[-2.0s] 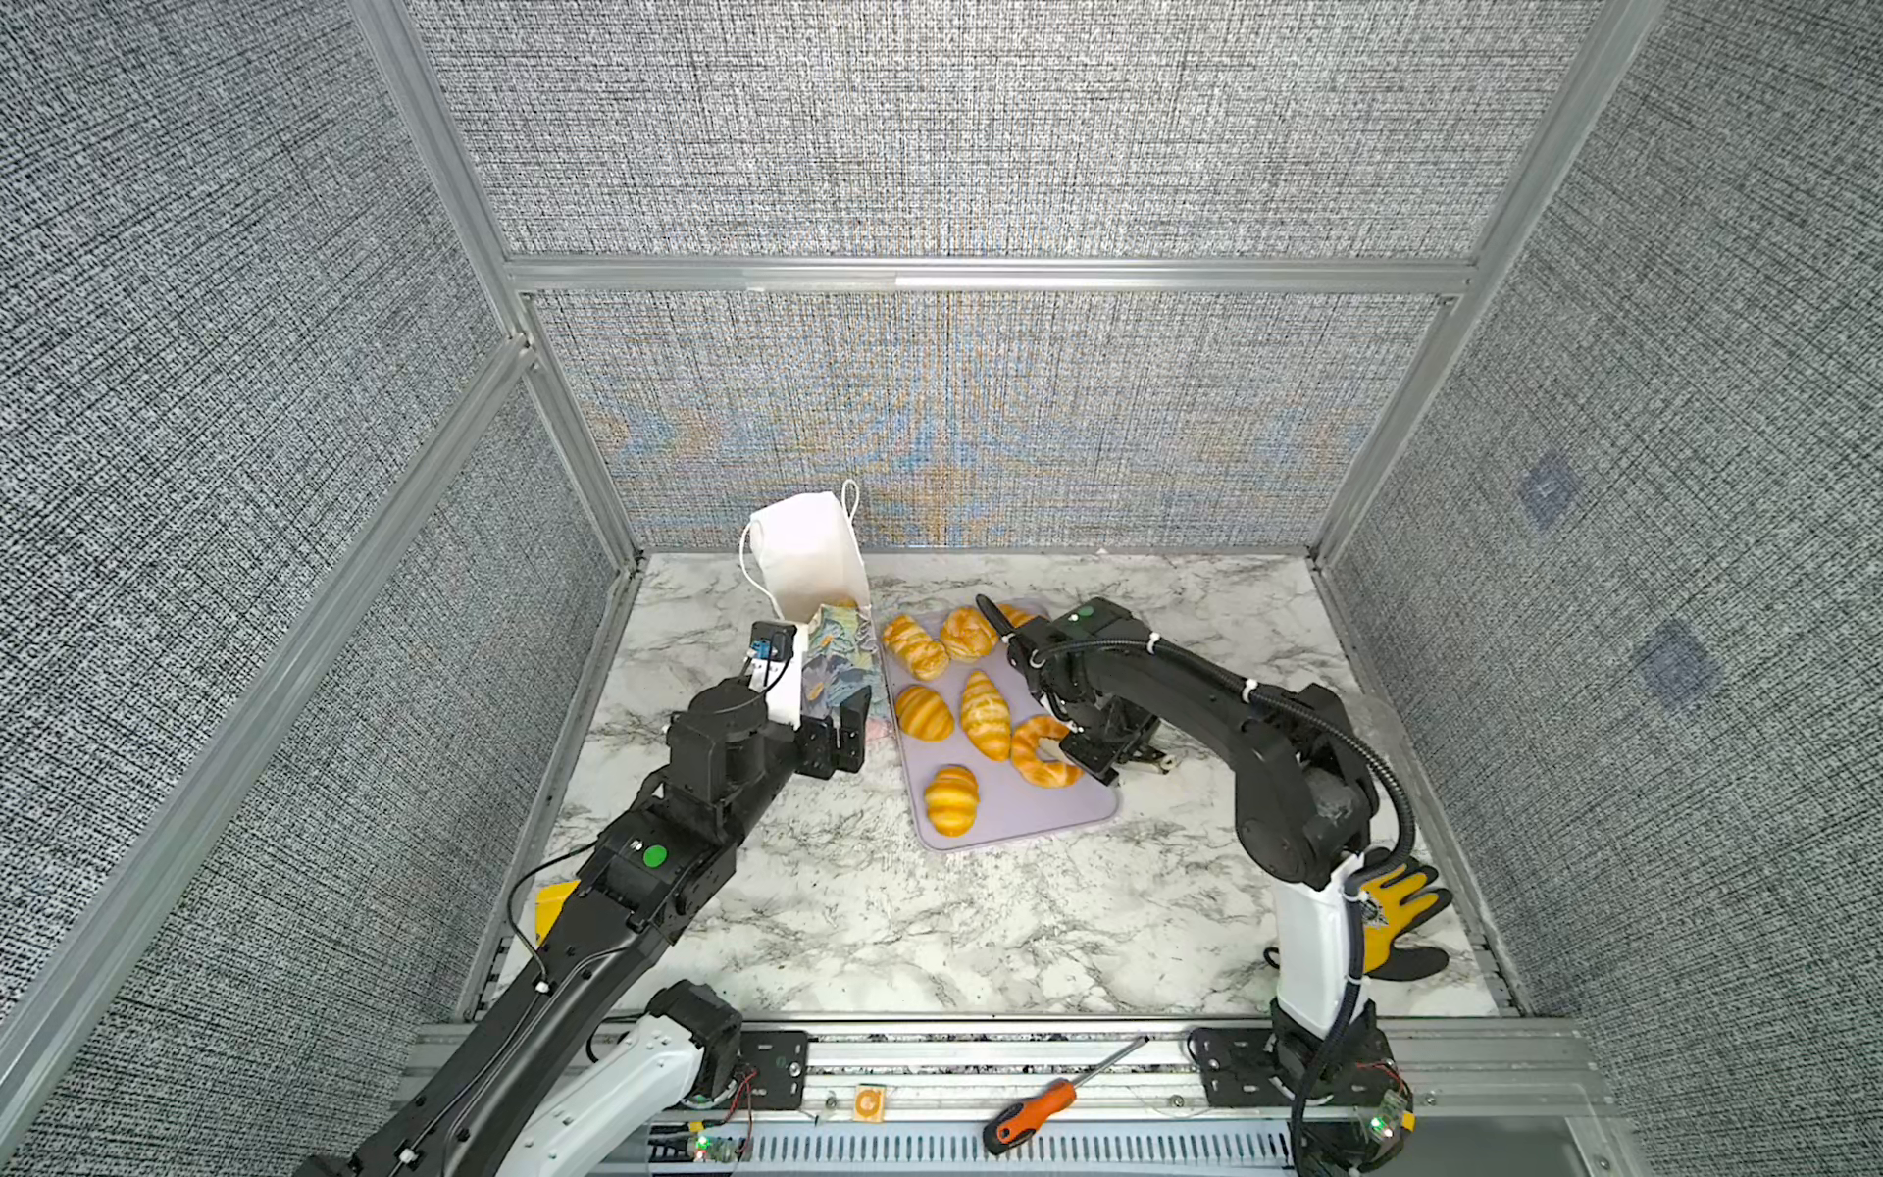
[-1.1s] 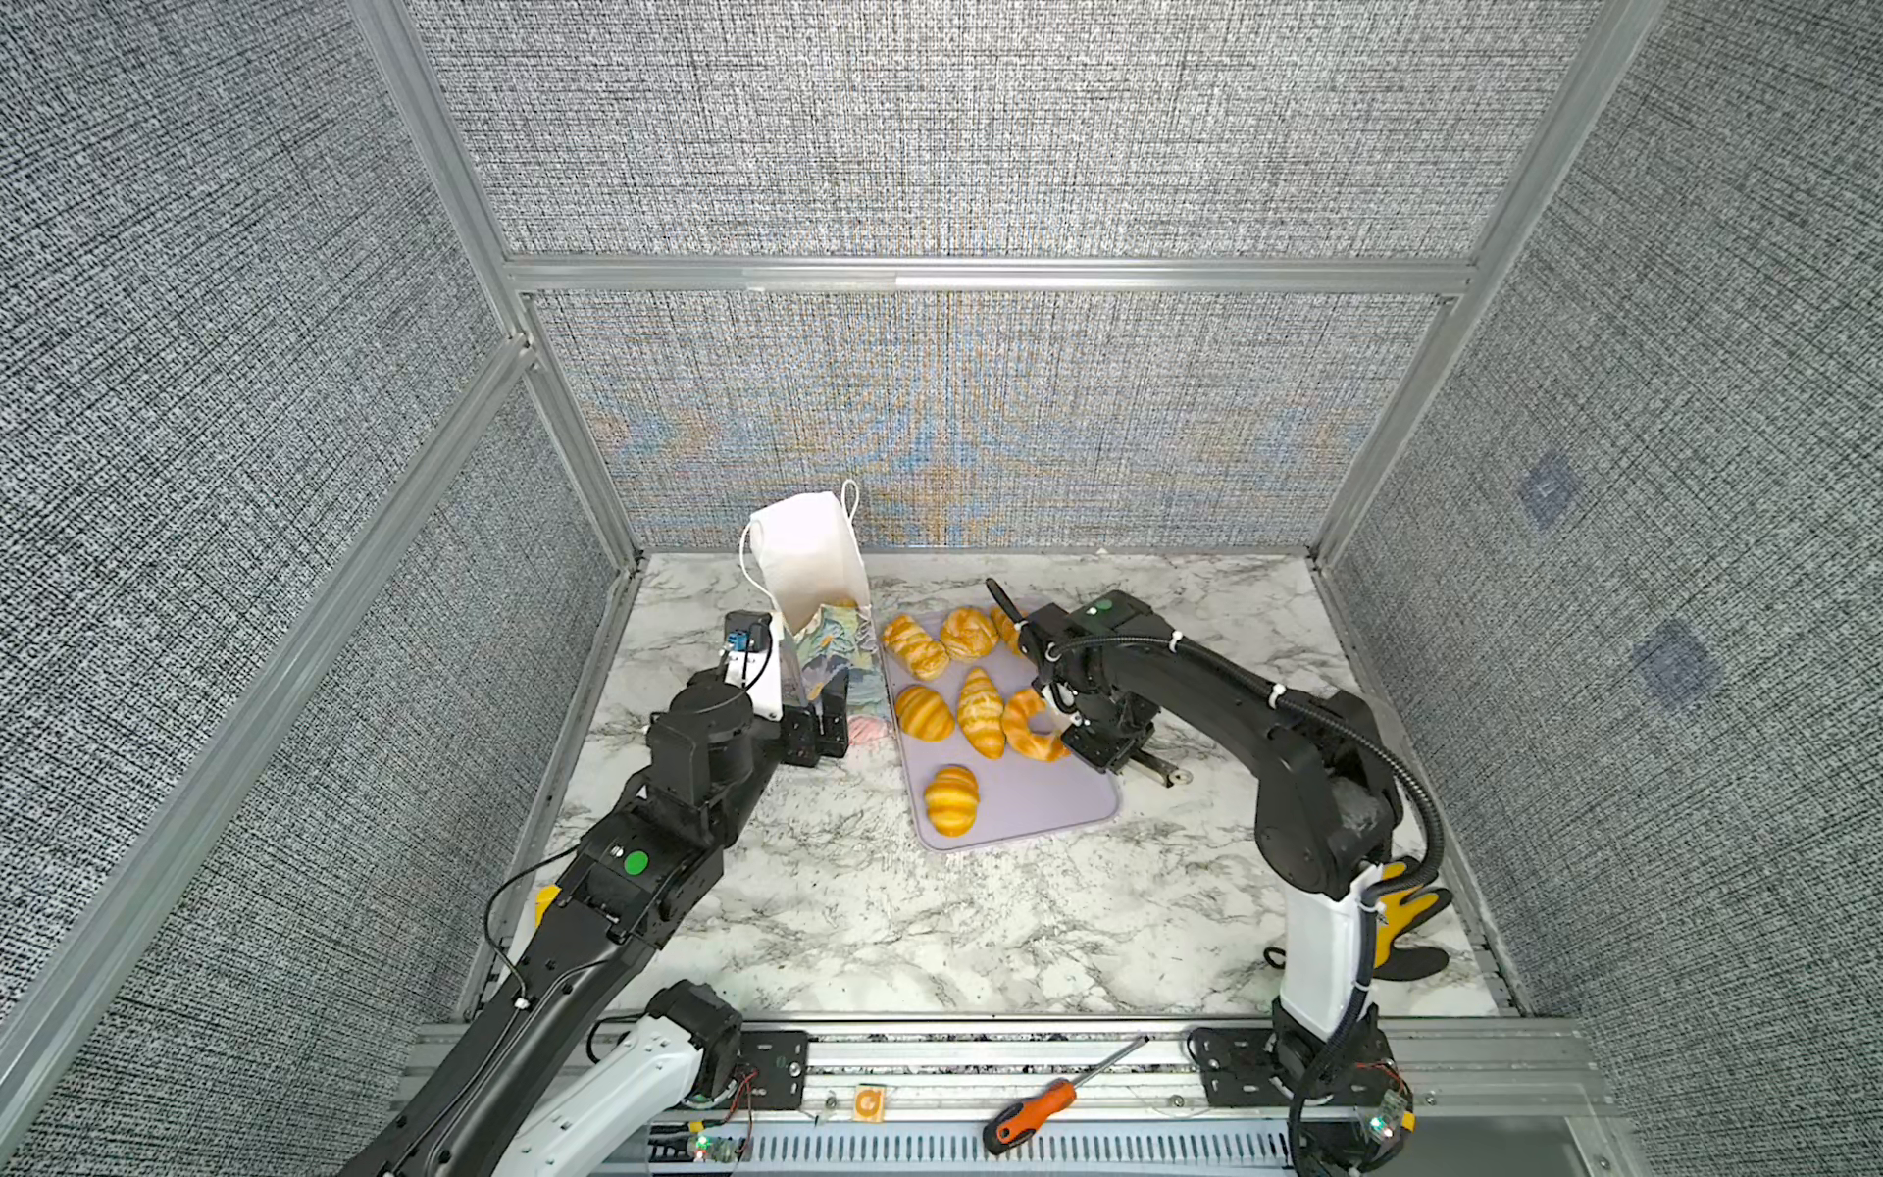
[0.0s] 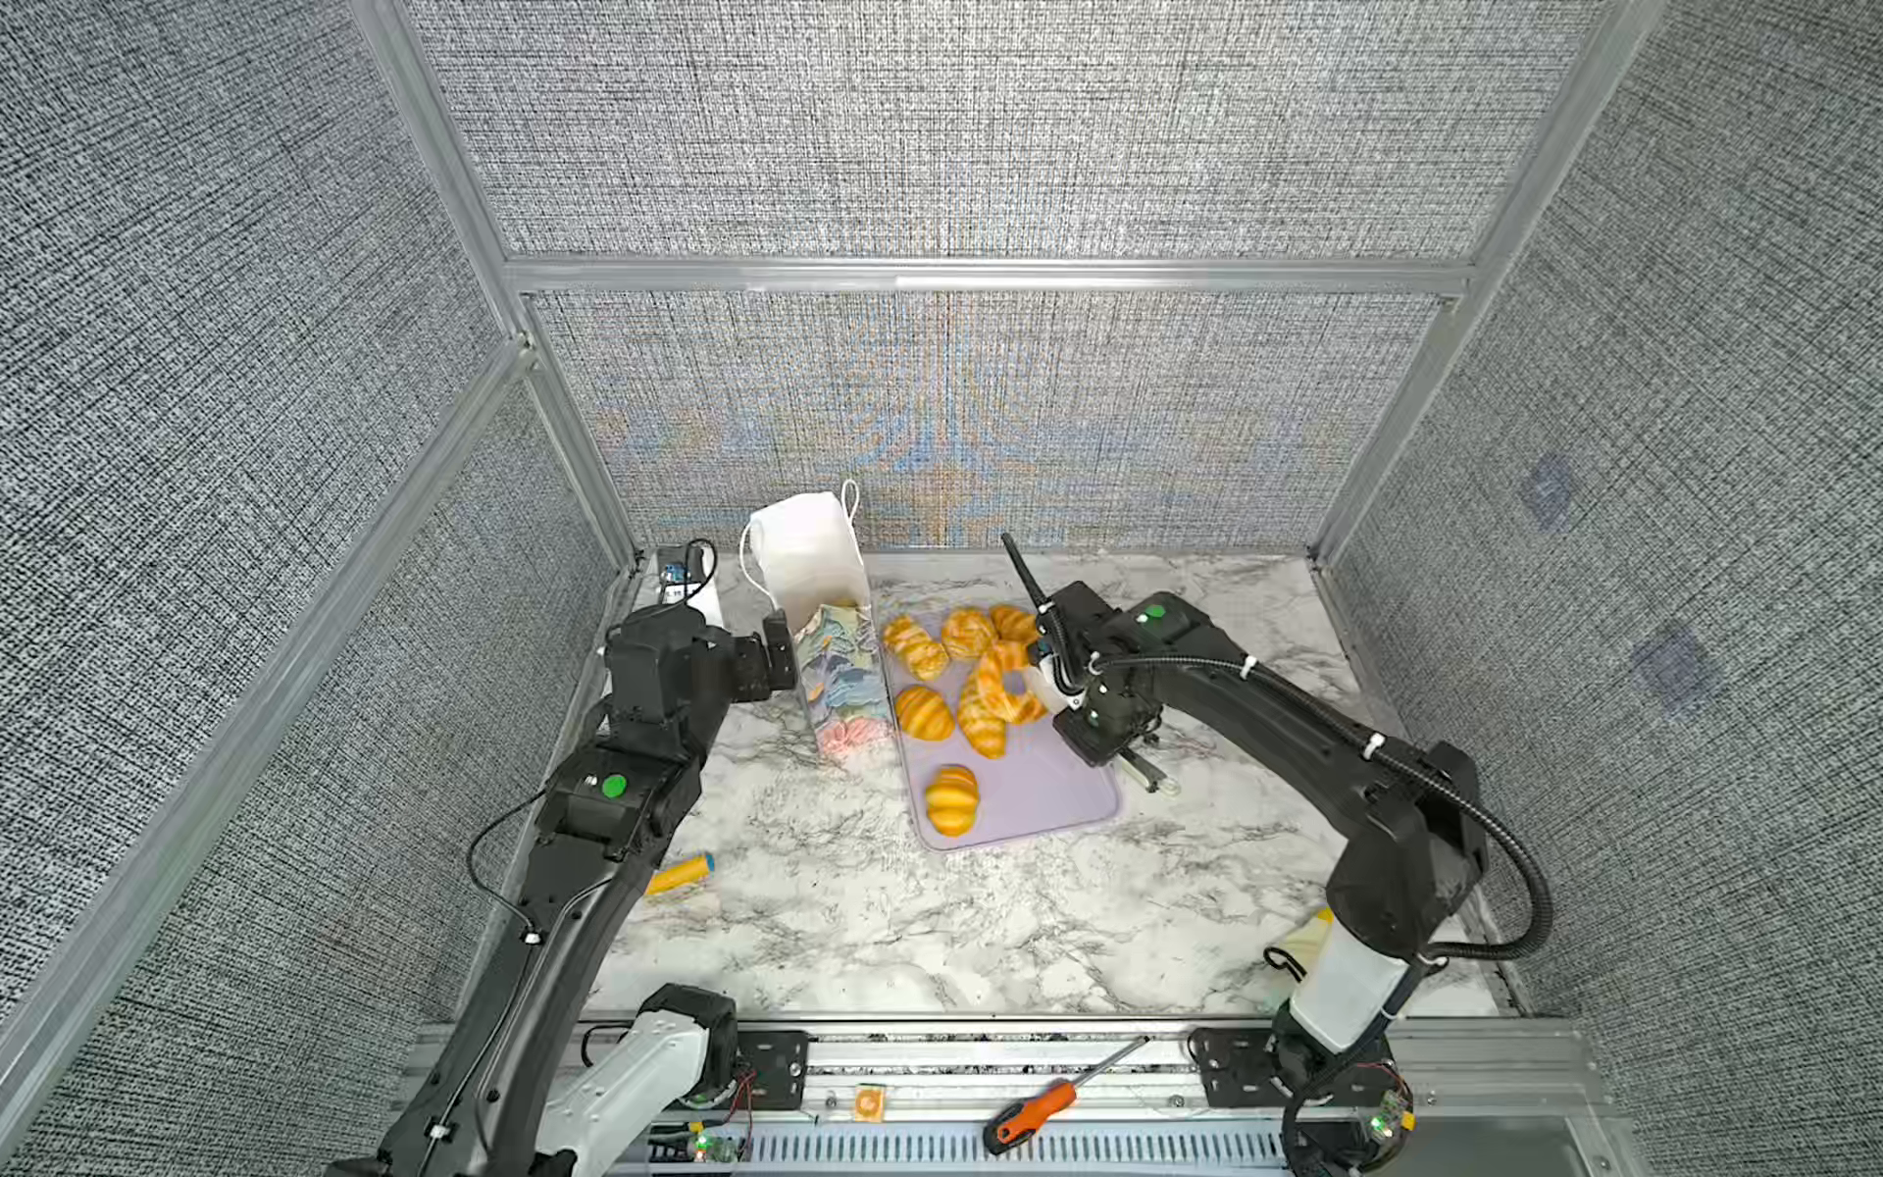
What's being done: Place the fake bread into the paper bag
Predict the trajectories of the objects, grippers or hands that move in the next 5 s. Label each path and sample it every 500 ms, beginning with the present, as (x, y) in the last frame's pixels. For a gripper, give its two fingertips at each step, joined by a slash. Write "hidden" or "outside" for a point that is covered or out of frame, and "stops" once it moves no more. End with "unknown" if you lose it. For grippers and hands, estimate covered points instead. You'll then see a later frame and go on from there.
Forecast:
ring-shaped bread: (1009, 683) (956, 640) (905, 606) (856, 572) (806, 538) (810, 541) (805, 562) (800, 583) (821, 603) (842, 624) (842, 624)
left gripper: (786, 609)/(774, 624) (771, 606)/(759, 621) (762, 609)/(748, 623) (755, 612)/(737, 625) (747, 615)/(727, 627) (747, 619)/(727, 630) (747, 621)/(727, 631) (747, 624)/(727, 633) (747, 630)/(727, 639) (747, 636)/(727, 644) (758, 644)/(733, 654)
right gripper: (1003, 677)/(1027, 662) (970, 633)/(989, 620) (920, 599)/(940, 588) (870, 569)/(891, 557) (821, 538)/(842, 527) (818, 542)/(839, 530) (812, 560)/(833, 546) (806, 577)/(827, 562) (811, 569)/(839, 550) (815, 562)/(850, 538) (868, 589)/(910, 568)

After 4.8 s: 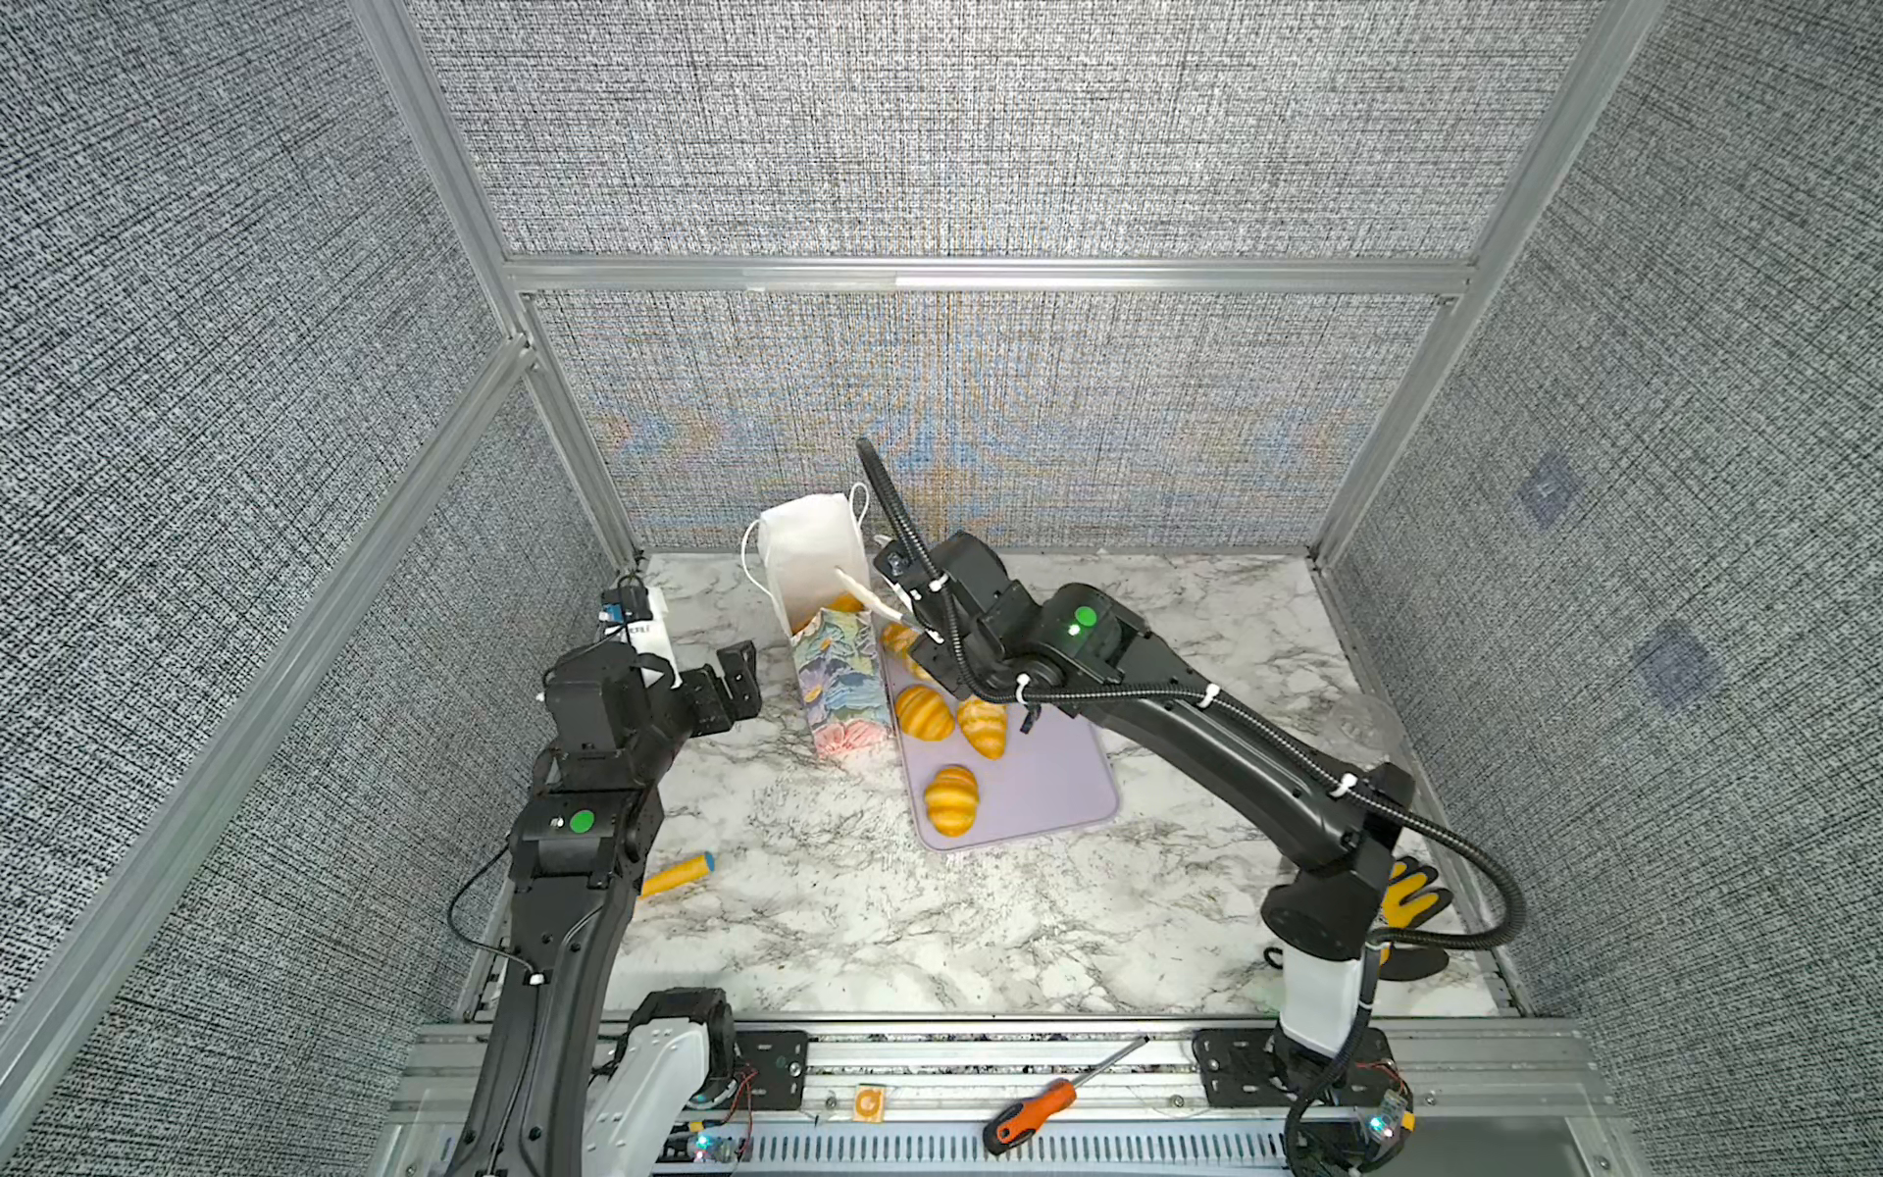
left gripper: (753, 641)/(730, 650) (765, 647)/(739, 659) (774, 653)/(747, 665) (786, 662)/(759, 674) (800, 677)/(777, 689) stops
right gripper: (838, 574)/(880, 550) (912, 612)/(956, 594) (974, 644)/(1018, 627) (986, 703)/(1027, 683) (956, 762)/(997, 742) (937, 799)/(980, 773) (944, 804)/(979, 777) (954, 803)/(987, 772) (948, 803)/(985, 769) (937, 796)/(977, 764) (936, 789)/(975, 761)

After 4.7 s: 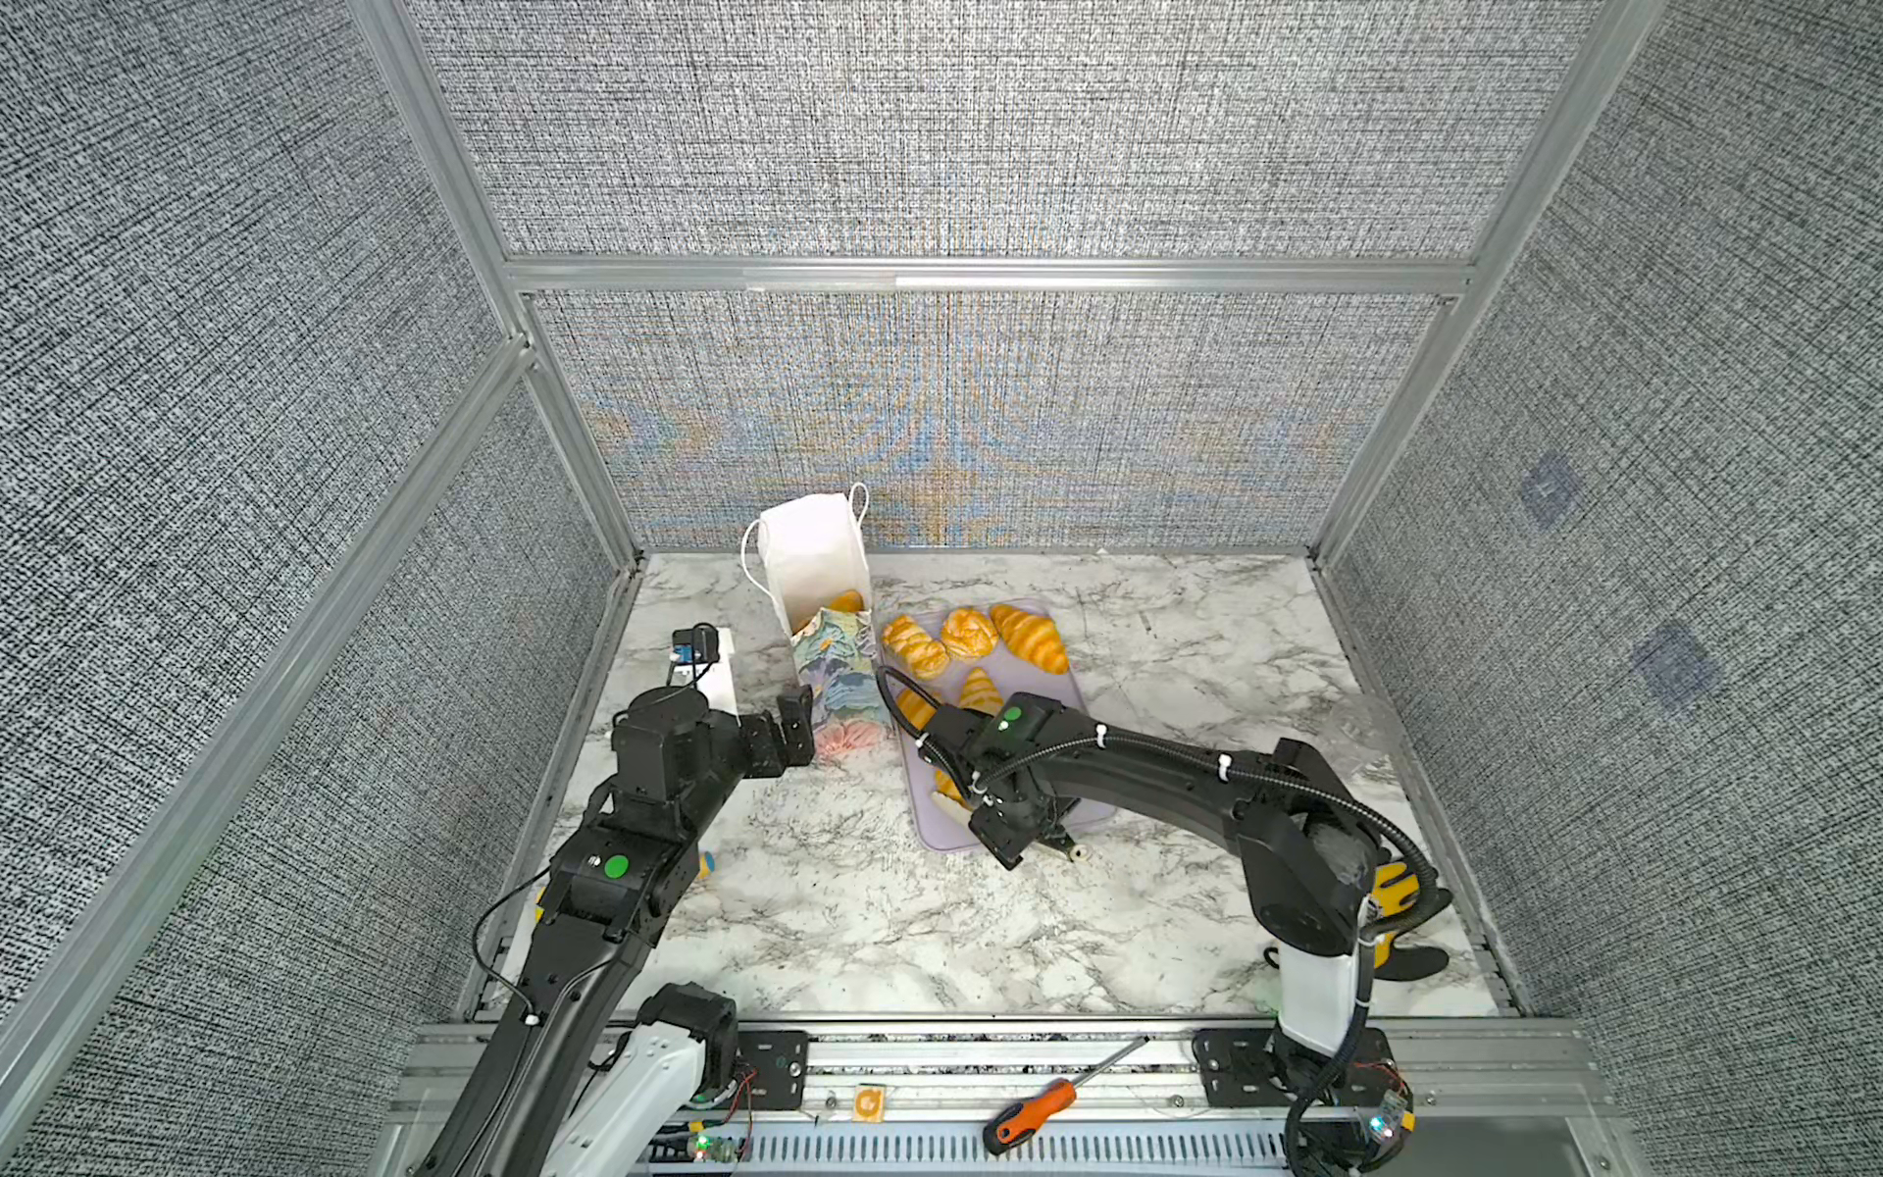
round striped bread roll: (959, 780) (962, 776) (964, 773) (963, 762) (952, 726) (928, 680) (906, 640) (881, 599) (838, 554) (823, 535) (819, 545)
left gripper: (809, 686)/(789, 697) (808, 683)/(787, 695) (807, 681)/(786, 693) (812, 679)/(791, 691) (828, 678)/(804, 693) (849, 687)/(823, 699) (854, 682)/(826, 694) (828, 653)/(803, 664) (800, 639)/(776, 651) stops
right gripper: (933, 792)/(974, 762) (937, 787)/(975, 760) (942, 782)/(976, 757) (942, 773)/(975, 747) (928, 738)/(964, 711) (902, 689)/(943, 663) (879, 646)/(923, 622) (851, 606)/(899, 582) (806, 563)/(856, 540) (793, 544)/(841, 520) (789, 542)/(840, 517)

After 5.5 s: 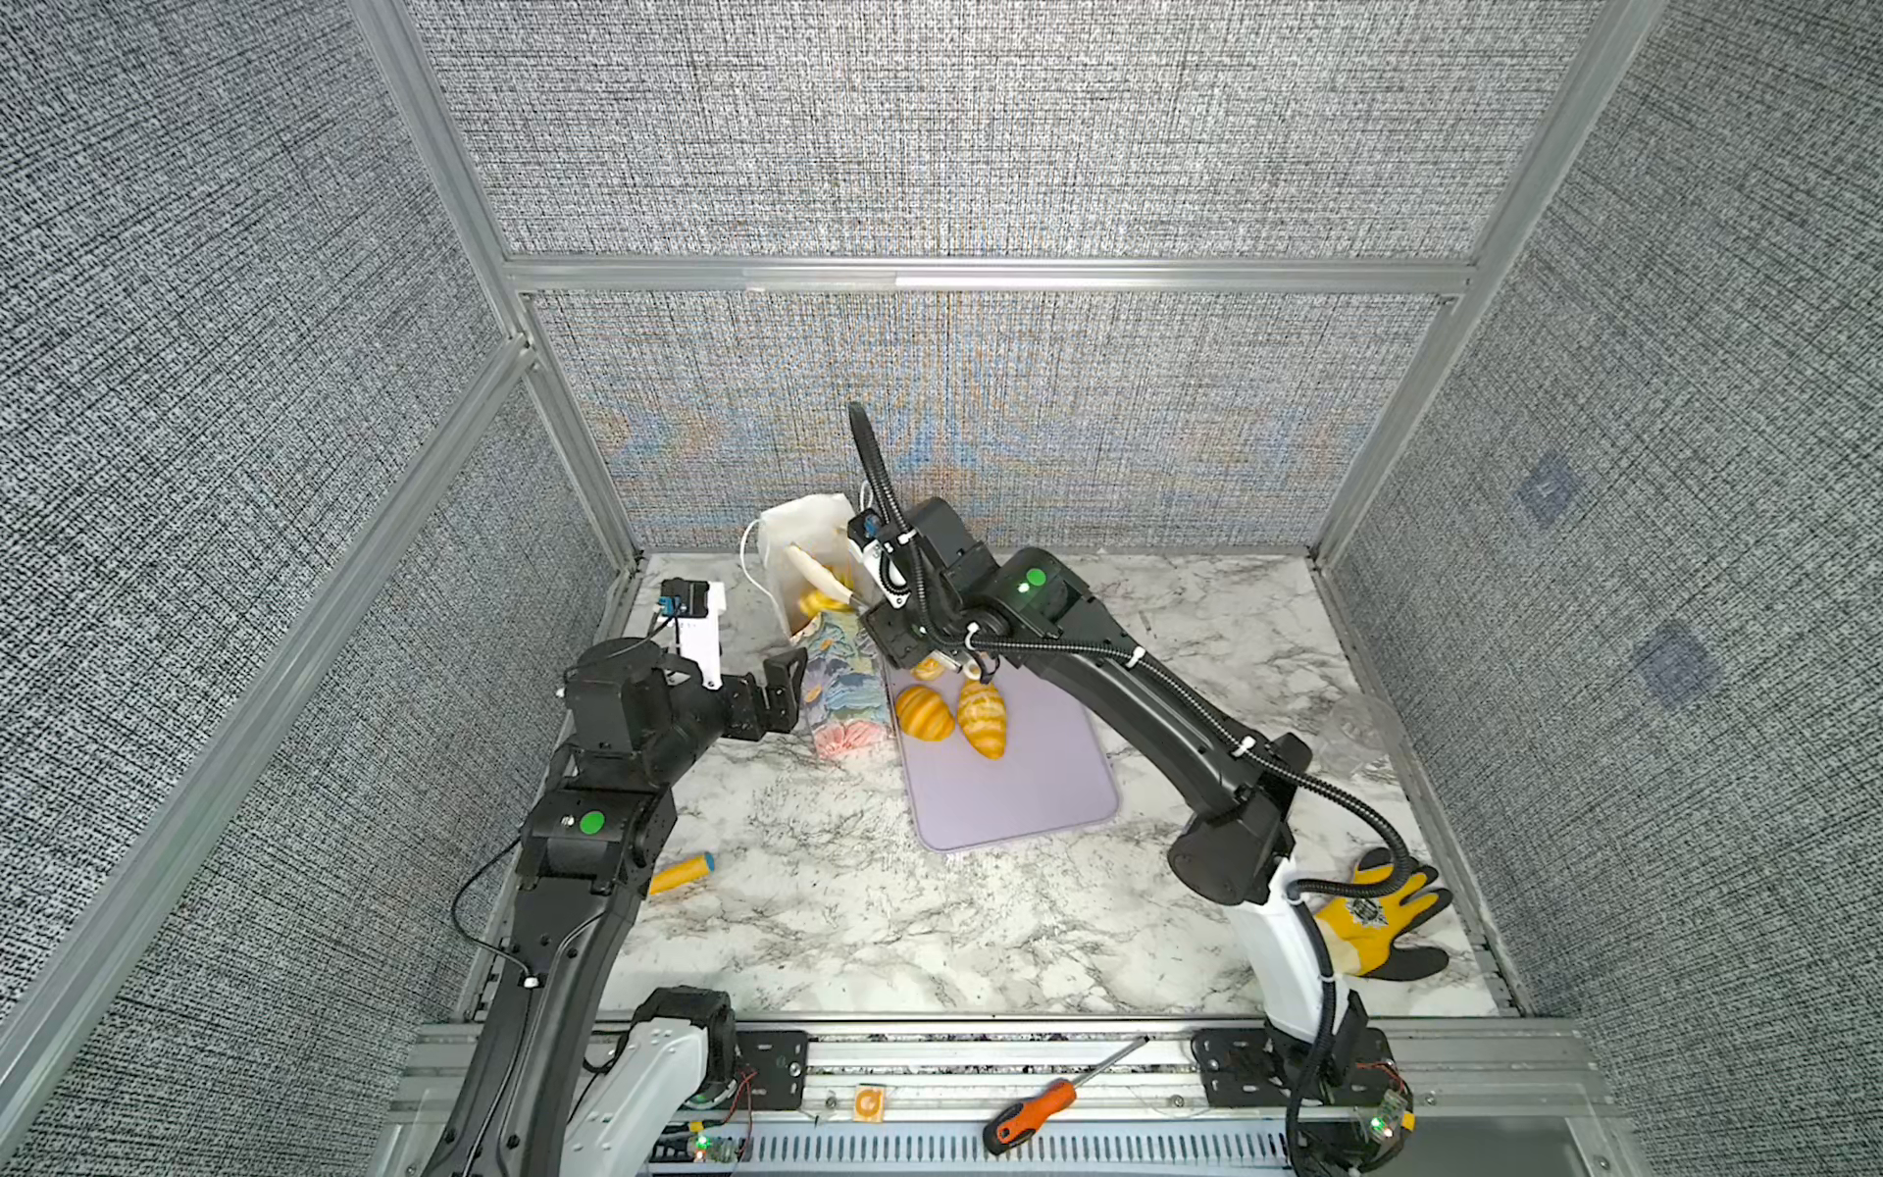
left gripper: (806, 647)/(780, 659) (806, 647)/(780, 659) (823, 654)/(795, 665) (839, 661)/(810, 670) (879, 680)/(849, 690) (906, 704)/(877, 713) (927, 727)/(900, 736) stops
right gripper: (789, 547)/(847, 515) (791, 541)/(853, 509) (820, 551)/(875, 517) (849, 561)/(897, 526) (910, 592)/(960, 566) (951, 649)/(998, 626) (980, 712)/(1021, 691) (977, 730)/(1015, 703) stops

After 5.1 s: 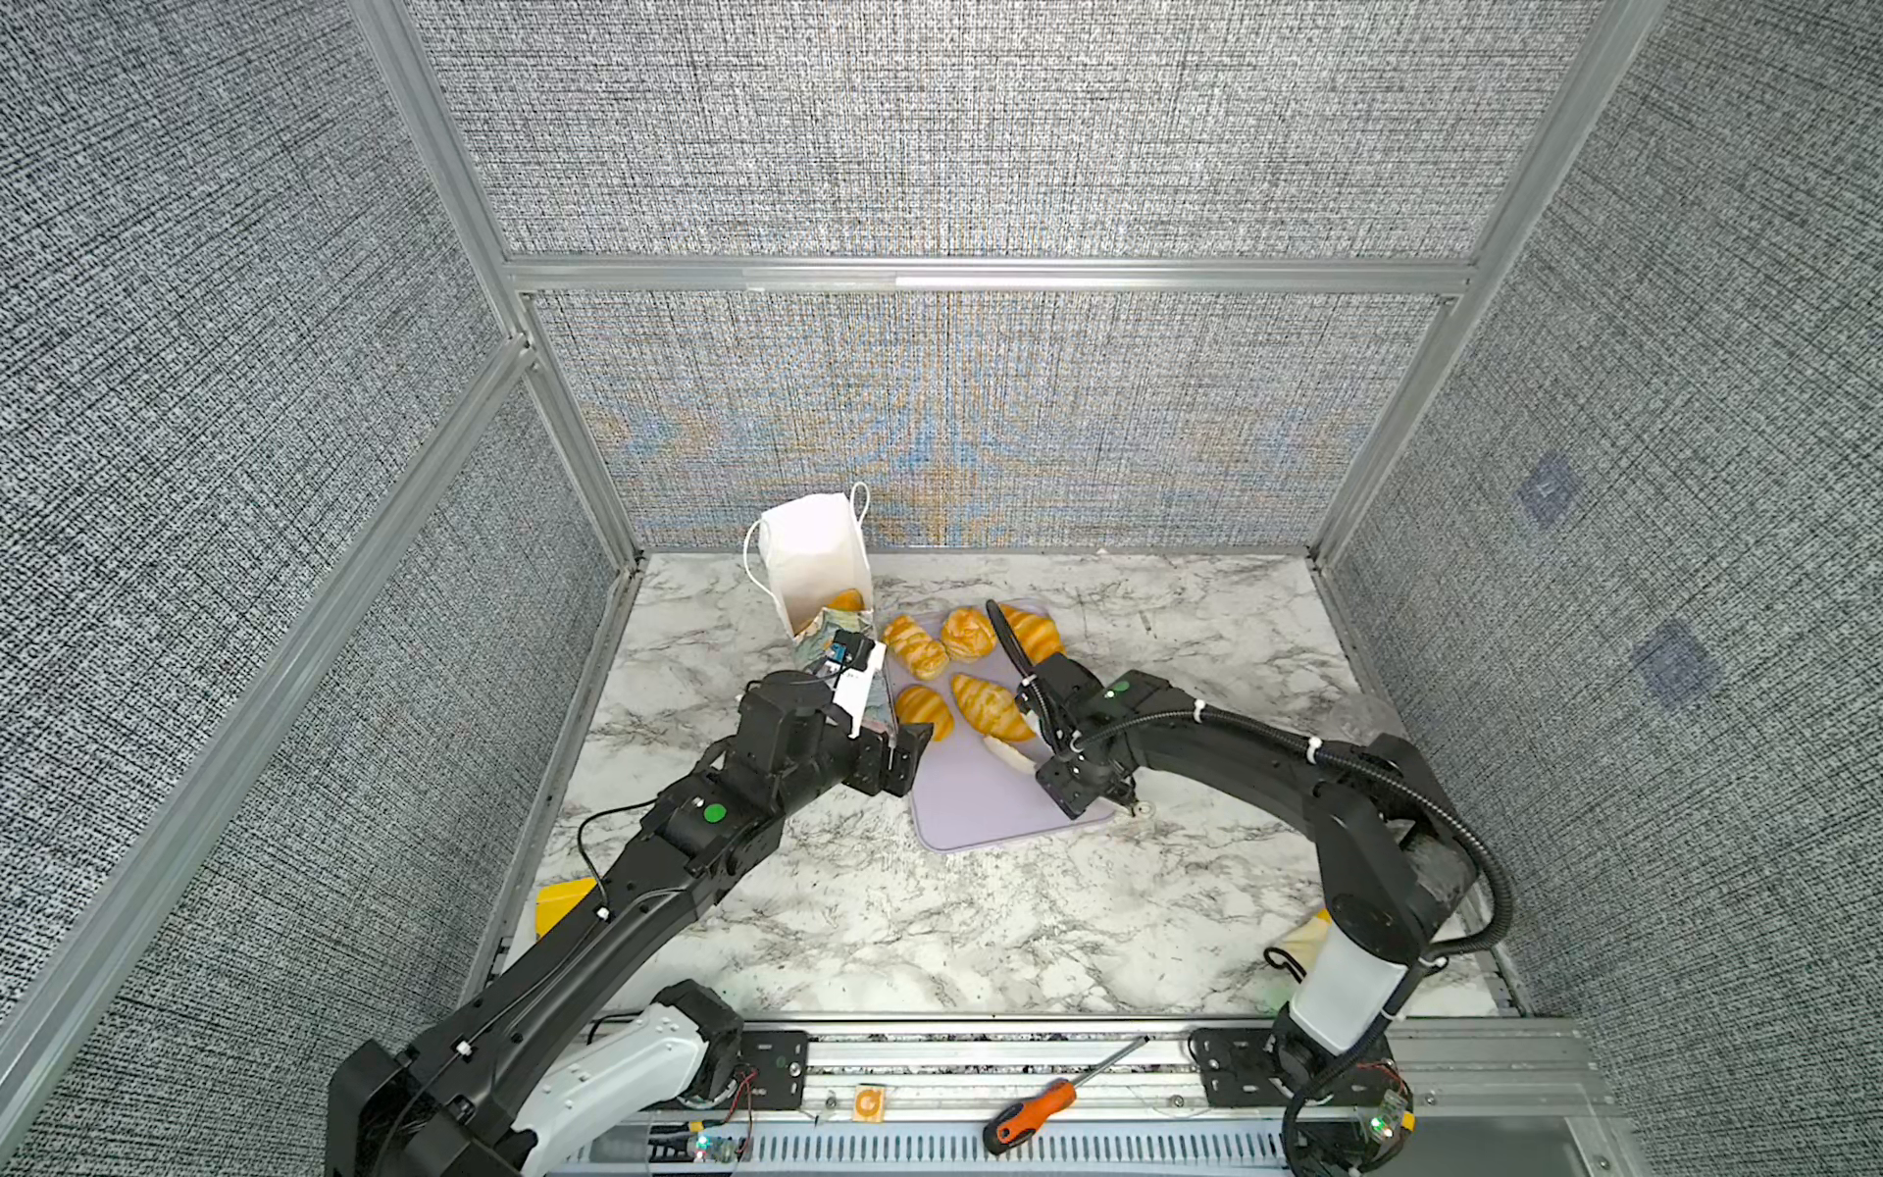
long striped croissant: (992, 709) (992, 707) (989, 704) (997, 705) (1002, 701) (998, 684) (973, 660) (943, 633) (907, 609) (868, 585) (831, 536)
left gripper: (930, 724)/(906, 733) (930, 724)/(906, 733) (930, 722)/(906, 733) (927, 716)/(903, 728) (921, 706)/(897, 718) (913, 687)/(889, 699) (892, 682)/(868, 694) (862, 665)/(838, 676) (834, 653)/(811, 664) (812, 647)/(788, 659) (806, 647)/(782, 659)
right gripper: (983, 739)/(1027, 703) (973, 724)/(1014, 691) (964, 716)/(1003, 686) (970, 715)/(1007, 689) (975, 708)/(1011, 686) (968, 687)/(1007, 669) (944, 666)/(984, 646) (914, 641)/(957, 620) (878, 619)/(923, 597) (839, 597)/(886, 574) (799, 544)/(849, 527)

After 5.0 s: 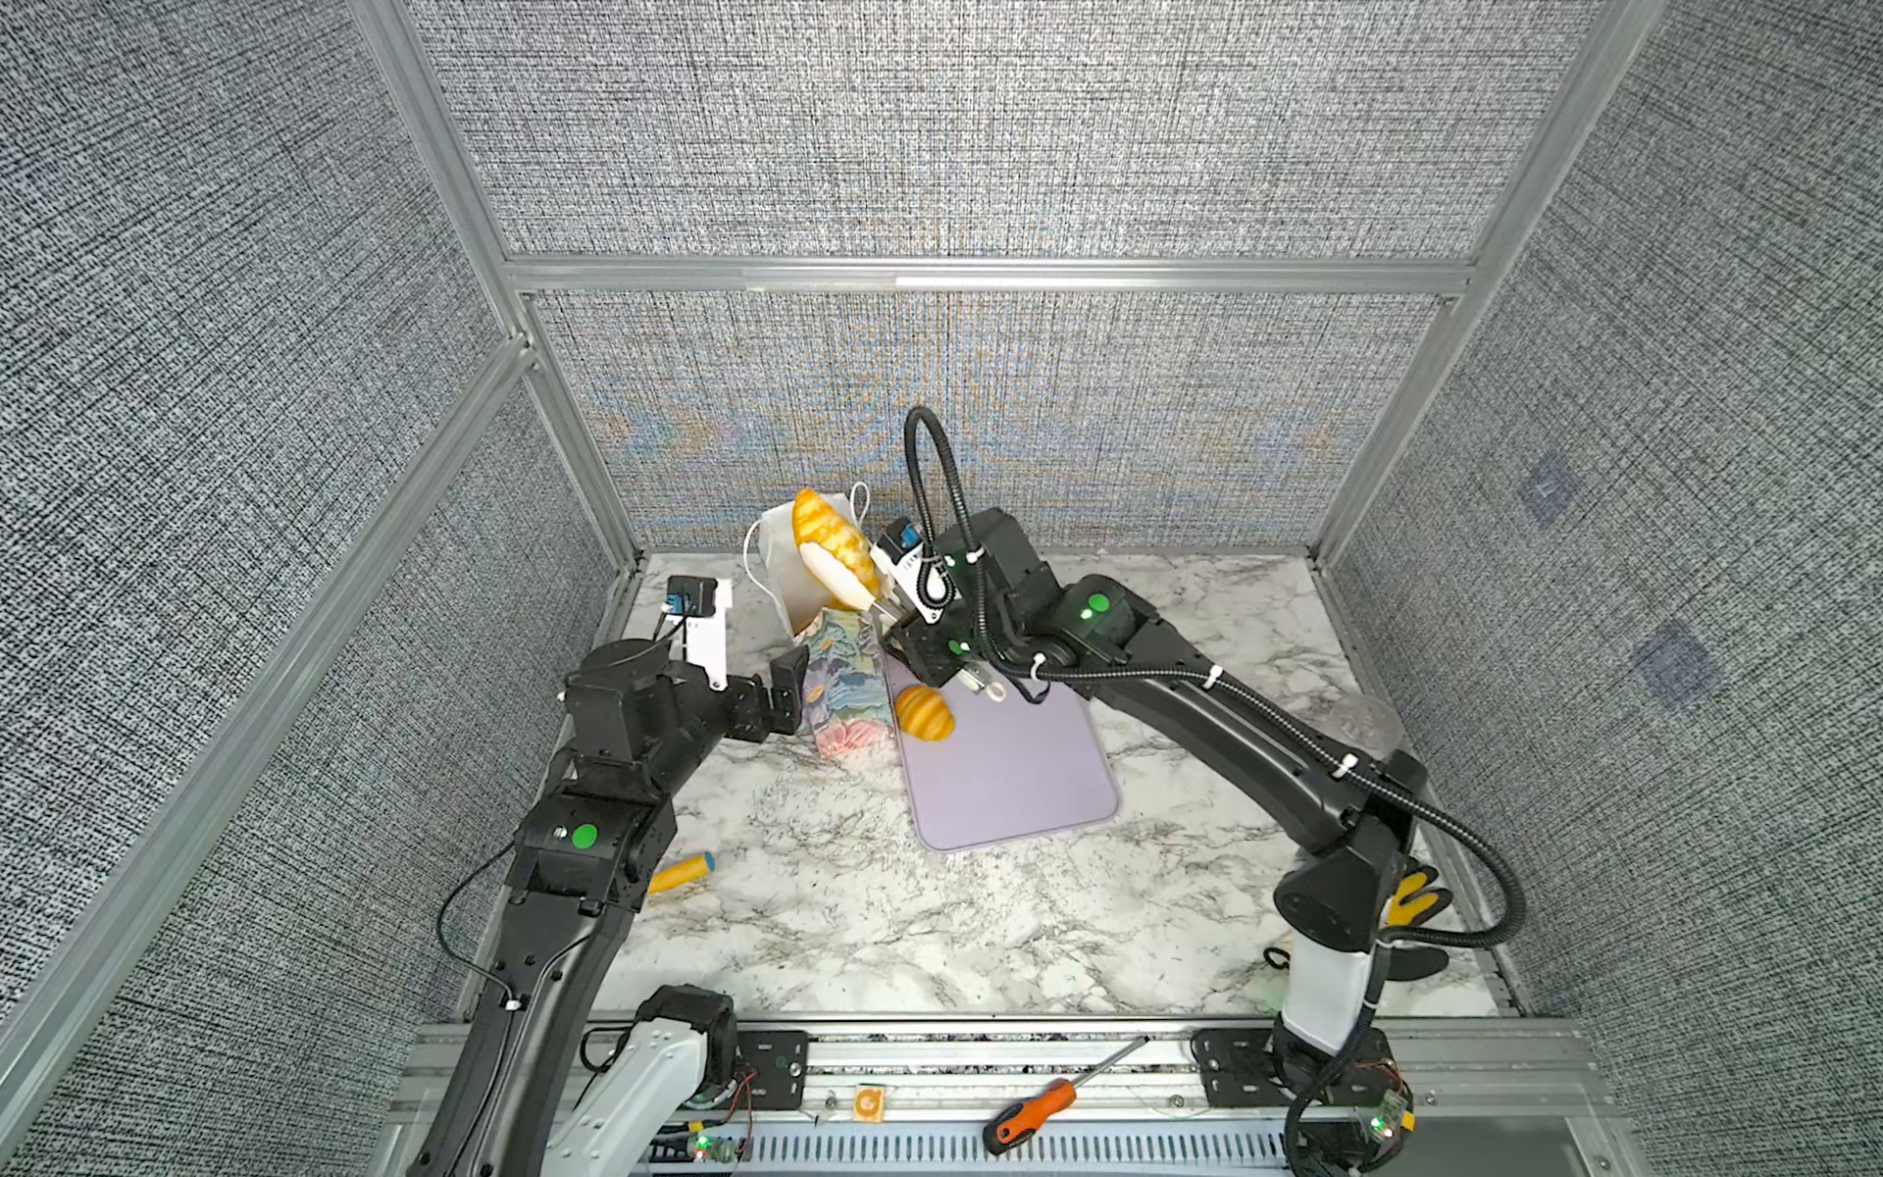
long striped croissant: (833, 538) (818, 521) (815, 523) (829, 571) (842, 612) stops
left gripper: (806, 647)/(783, 659) (805, 649)/(781, 661) (806, 652)/(783, 664) (808, 653)/(783, 665) (809, 655)/(783, 665) (819, 658)/(790, 668) (850, 660)/(819, 670) (896, 663)/(862, 669) (946, 675)/(916, 681) (956, 687)/(928, 691) (966, 698)/(939, 701)
right gripper: (800, 547)/(850, 530) (785, 524)/(835, 509) (781, 524)/(833, 509) (784, 527)/(839, 509) (790, 524)/(846, 503) (813, 532)/(864, 510) (879, 553)/(927, 530) (973, 577)/(1024, 557) (1043, 612)/(1096, 599) (1033, 632)/(1082, 614) (1023, 653)/(1069, 629)

